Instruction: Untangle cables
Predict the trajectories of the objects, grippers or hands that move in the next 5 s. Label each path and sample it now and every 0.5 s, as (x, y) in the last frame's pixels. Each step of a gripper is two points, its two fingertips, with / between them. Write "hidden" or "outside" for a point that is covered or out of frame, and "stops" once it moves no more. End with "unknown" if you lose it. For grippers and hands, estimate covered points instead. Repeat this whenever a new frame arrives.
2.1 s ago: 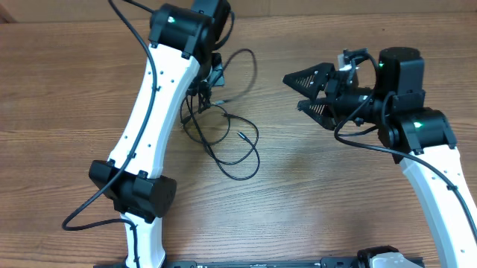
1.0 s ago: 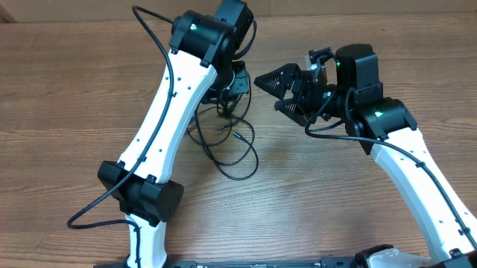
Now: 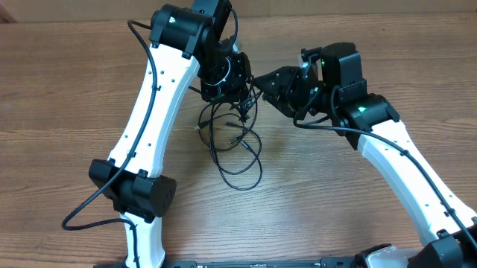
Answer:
black cable with bulky plug: (220, 118) (221, 118) (222, 118) (222, 117) (222, 116) (220, 115) (222, 116) (229, 116) (231, 116) (231, 114) (234, 106)
thin black cable: (229, 142) (229, 143) (230, 144) (230, 148) (230, 152) (228, 153) (229, 153) (230, 153) (230, 153) stops
black cable with silver plugs: (234, 132) (234, 132) (235, 133) (236, 133) (238, 131) (236, 134) (236, 132) (241, 127) (247, 127) (250, 133) (252, 143)
robot's left gripper: (250, 98)/(250, 98) (217, 96)/(218, 96) (239, 102)/(239, 102) (249, 99)/(249, 99) (249, 97)/(250, 97) (230, 95)/(230, 95) (246, 95)/(246, 95) (257, 96)/(258, 96) (226, 97)/(226, 97) (243, 94)/(243, 94) (243, 72)/(243, 72)
robot's right gripper: (257, 84)/(264, 93) (288, 107)/(288, 107) (263, 89)/(280, 107) (254, 109)/(275, 126) (246, 105)/(266, 120) (249, 101)/(267, 116) (242, 104)/(263, 117) (262, 102)/(270, 106) (288, 116)/(290, 117) (293, 102)/(321, 122) (274, 113)/(304, 130)

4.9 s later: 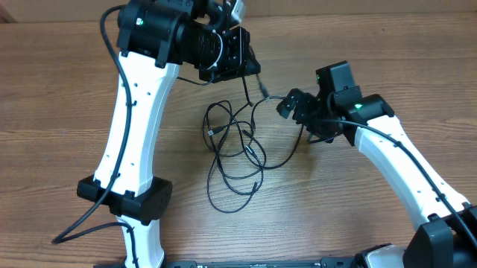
black cable with bulky plug: (235, 109) (233, 92) (230, 74) (237, 63) (247, 56) (124, 50) (102, 64) (80, 79) (66, 88) (63, 93) (67, 73)
robot's left gripper: (257, 69)/(257, 69) (260, 16)/(260, 16) outside outside outside outside outside/(8, 2) (32, 72)/(55, 51) (57, 103)/(82, 82) (69, 103)/(80, 93) (72, 46)/(72, 46)
robot's right gripper: (280, 109)/(310, 127) (259, 119)/(290, 133) (259, 123)/(291, 135) (261, 127)/(293, 139) (261, 128)/(293, 139) (263, 133)/(295, 144) (264, 135)/(296, 146) (265, 138)/(298, 148) (266, 142)/(300, 152) (267, 143)/(300, 153) (268, 146)/(302, 157)

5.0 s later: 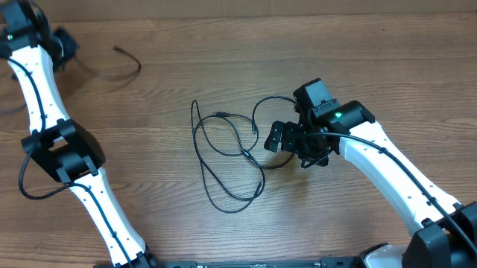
black cable with bulky plug: (67, 73) (101, 41) (111, 51) stops
thin black cable: (222, 155) (222, 155) (222, 155) (222, 155) (222, 155) (222, 155) (220, 147) (209, 108) (199, 69) (193, 86) (135, 99)
robot's left gripper: (72, 46)/(72, 46) (89, 28)/(92, 26) (50, 81)/(70, 60) (126, 61)/(149, 37) (169, 75)/(204, 67) (180, 102)/(211, 97) (199, 105)/(199, 105) (203, 27)/(203, 27) outside (175, 13)/(175, 13) (111, 39)/(111, 39)
robot's right gripper: (268, 146)/(302, 157) (269, 149)/(303, 159) (269, 149)/(303, 158) (314, 124)/(343, 145) (362, 123)/(385, 152) stops

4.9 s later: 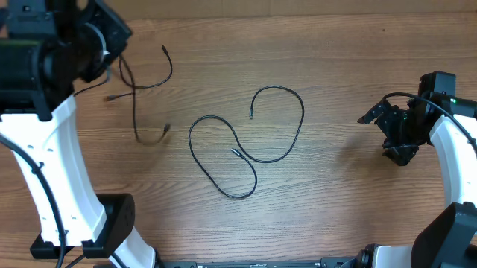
thin black cable: (133, 97) (143, 110) (120, 111) (96, 112) (76, 114) (72, 121) stops
robot's left gripper: (118, 38)/(119, 37) (111, 39)/(111, 39) (92, 43)/(92, 43) (44, 71)/(44, 71) (6, 114)/(6, 112) (3, 125)/(6, 117) (30, 142)/(50, 114) (14, 176)/(33, 139) (55, 193)/(72, 157) (63, 191)/(74, 160) (71, 186)/(78, 163)

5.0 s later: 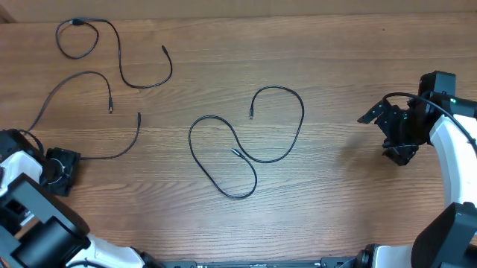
thin black cable: (72, 122) (72, 122) (73, 123) (75, 106) (66, 107) (59, 108) (58, 108) (58, 108) (58, 109) (60, 116) (60, 118)
robot's left gripper: (71, 186)/(78, 163) (63, 167)/(75, 143) (65, 156)/(66, 155) (47, 115)/(47, 114) (45, 125)/(55, 110) (86, 105)/(102, 91) (93, 102)/(112, 92) (102, 106)/(110, 102) (107, 114)/(107, 114) (103, 126)/(103, 126) (103, 134)/(107, 129)

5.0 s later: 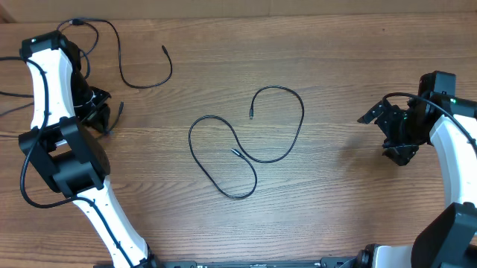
black cable with silver plugs: (245, 143) (245, 143) (245, 143) (245, 143) (245, 143) (245, 143) (245, 143) (252, 134) (258, 109) (259, 103) (259, 103)
robot's left gripper: (103, 134)/(107, 129) (106, 137)/(125, 118) (182, 114)/(205, 111) (201, 99)/(224, 106) (217, 112)/(230, 130) (221, 116)/(227, 130) (221, 115)/(224, 124) (221, 120)/(221, 120) (227, 64)/(227, 64) (206, 84)/(234, 91) (209, 84)/(229, 92)

